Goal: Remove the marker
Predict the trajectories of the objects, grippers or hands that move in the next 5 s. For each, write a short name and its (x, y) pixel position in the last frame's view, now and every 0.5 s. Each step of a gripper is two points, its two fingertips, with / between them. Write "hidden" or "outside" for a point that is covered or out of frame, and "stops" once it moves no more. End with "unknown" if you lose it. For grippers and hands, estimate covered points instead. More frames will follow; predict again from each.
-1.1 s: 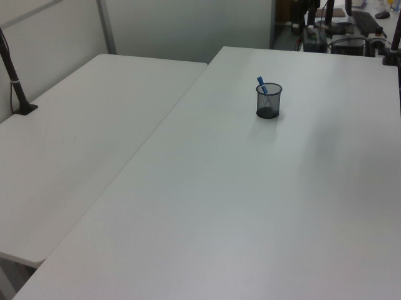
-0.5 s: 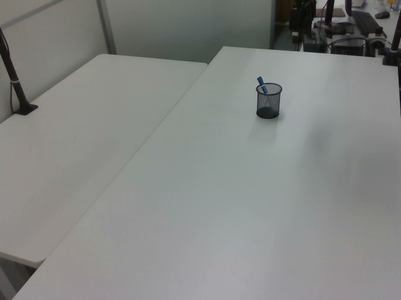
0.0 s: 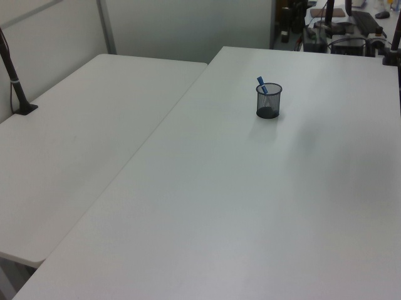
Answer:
blue and white marker: (266, 95) (266, 95) (266, 95) (266, 95) (267, 95) (267, 86) (266, 63) (281, 49) (293, 90) (293, 129) (289, 145)
gripper: (294, 35)/(283, 43) (266, 55)/(254, 64) (258, 73)/(247, 82) (259, 75)/(252, 81) (262, 79)/(258, 84) (260, 78)/(258, 80) (258, 40)/(256, 42) (273, 27)/(271, 28) (278, 77)/(277, 78) (277, 127)/(277, 129) (273, 131)/(272, 134)

